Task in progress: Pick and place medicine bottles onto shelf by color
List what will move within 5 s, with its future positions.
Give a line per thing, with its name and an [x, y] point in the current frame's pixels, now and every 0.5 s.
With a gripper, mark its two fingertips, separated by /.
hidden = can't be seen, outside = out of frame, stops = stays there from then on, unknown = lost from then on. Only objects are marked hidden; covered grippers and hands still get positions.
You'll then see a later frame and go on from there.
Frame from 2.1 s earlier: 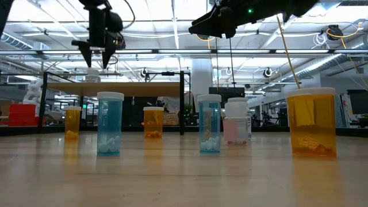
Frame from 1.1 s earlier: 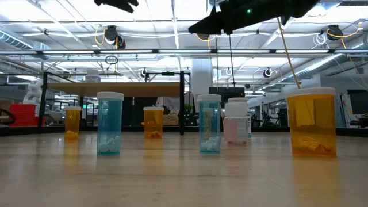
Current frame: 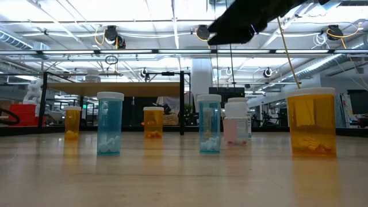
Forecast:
white melatonin bottle with blue label: [238, 120] [238, 120] [238, 120] [238, 120] [238, 120] [236, 113] [229, 59] [226, 25] [220, 25] [212, 22] [209, 21]
robot's left gripper: outside [136, 1]/outside [137, 1]/outside [137, 2]/outside [137, 2]/outside [137, 1]/outside outside outside [208, 27]/outside [216, 41]/[207, 10] [215, 38]/[209, 20]
robot's right gripper: [211, 37]/[212, 48] [248, 60]/[243, 65] [248, 84]/[246, 83] [242, 104]/[241, 101] [237, 106]/[236, 105] [235, 95]/[233, 94] [234, 41]/[230, 44] [237, 7]/[226, 10] [233, 9]/[220, 7] [226, 9]/[212, 3] [229, 8]/[214, 2]

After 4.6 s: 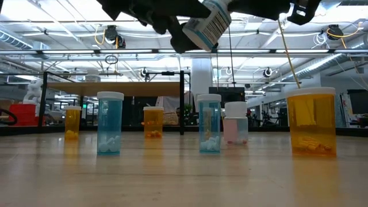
white melatonin bottle with blue label: [210, 22] [209, 21] [202, 13] [185, 2] [189, 2] [204, 1] stops
robot's left gripper: [215, 44]/[206, 14] [215, 39]/[209, 21] [210, 31]/[204, 14] [189, 16]/[190, 2] [193, 9]/outside [205, 11]/[216, 2] [208, 9]/[218, 0] [201, 4]/outside outside outside outside
robot's right gripper: [227, 9]/[213, 3] [229, 9]/[214, 2] [226, 7]/[209, 2] outside outside/[204, 3] outside outside outside/[200, 0] outside/[201, 6] outside outside/[198, 0]

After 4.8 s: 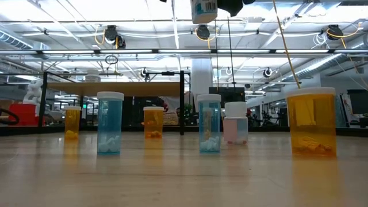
white melatonin bottle with blue label: [204, 2] [204, 2] [200, 2] [185, 3] [180, 3] [182, 4] [182, 6] [183, 9] [181, 15] [182, 19] [186, 24]
robot's left gripper: outside outside outside outside [180, 0]/outside outside outside outside outside outside outside
robot's right gripper: outside/[198, 0] outside outside/[198, 2] outside/[203, 3] [179, 10]/[193, 14] [175, 13]/[187, 13] [178, 16]/[184, 16] [168, 21]/[173, 26] [171, 14]/[168, 32] [179, 20]/[175, 39] [188, 24]/[182, 42]

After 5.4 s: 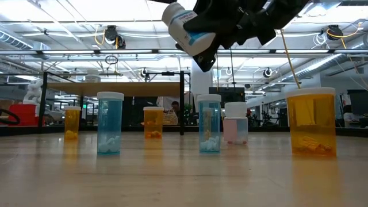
white melatonin bottle with blue label: [189, 30] [181, 40] [177, 43] [176, 42] [175, 41] [175, 41] [175, 41] [175, 40] [172, 38] [168, 85] [165, 119]
robot's left gripper: [176, 3]/outside [179, 27]/[177, 18] [173, 39]/[174, 30] [174, 34]/[175, 28] [172, 37]/[173, 32] [172, 37]/[173, 30] [173, 35]/[174, 30] [174, 33]/[175, 28] [174, 31]/[174, 26] [153, 28]/[150, 23] [123, 26]/[120, 23]
robot's right gripper: [184, 33]/[179, 48] [170, 51]/[171, 58] [169, 50]/[170, 55] [169, 51]/[170, 55] [168, 50]/[169, 55] [168, 50]/[169, 55] [169, 50]/[169, 55] [168, 50]/[169, 54] [167, 46]/[169, 54] [183, 34]/[182, 44] [200, 40]/[199, 48]

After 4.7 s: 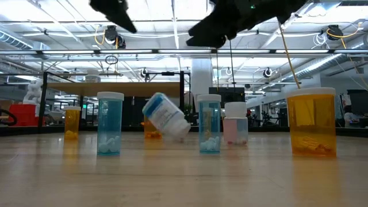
white melatonin bottle with blue label: [166, 117] [164, 121] [161, 126] [165, 127] [171, 102] [167, 63] [158, 26] [164, 2] [172, 5] [180, 9] [185, 19]
robot's left gripper: [135, 32]/[132, 29] [128, 34]/[125, 30] [146, 88]/[144, 85] [154, 117]/[154, 116] [161, 102]/[160, 100] [160, 52]/[158, 46] [146, 17]/[143, 10] outside outside outside outside
robot's right gripper: [195, 38]/[192, 48] [197, 52]/[196, 59] [192, 50]/[190, 57] [191, 48]/[189, 55] [191, 48]/[189, 55] [190, 46]/[188, 53] [188, 46]/[188, 53] outside/[175, 6] outside outside/[176, 4] [181, 29]/[181, 37]

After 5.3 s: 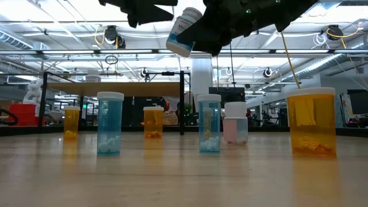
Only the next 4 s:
white melatonin bottle with blue label: [184, 33] [184, 36] [184, 33] [182, 13] [181, 6] [181, 10] [182, 17] [182, 24] [179, 16]
robot's left gripper: [174, 17]/[177, 3] [185, 39]/[189, 30] [186, 33]/[188, 28] [183, 11]/[184, 3] [183, 5]/outside [182, 11]/[184, 2] [180, 20]/[182, 10] [180, 25]/[182, 16] [180, 21]/[181, 13]
robot's right gripper: [179, 42]/[180, 49] [179, 45]/[180, 51] [178, 43]/[179, 49] [174, 24]/[175, 36] [174, 23]/[174, 30] [176, 32]/[176, 39] [179, 40]/[179, 47] [180, 45]/[180, 52] [179, 44]/[180, 51]

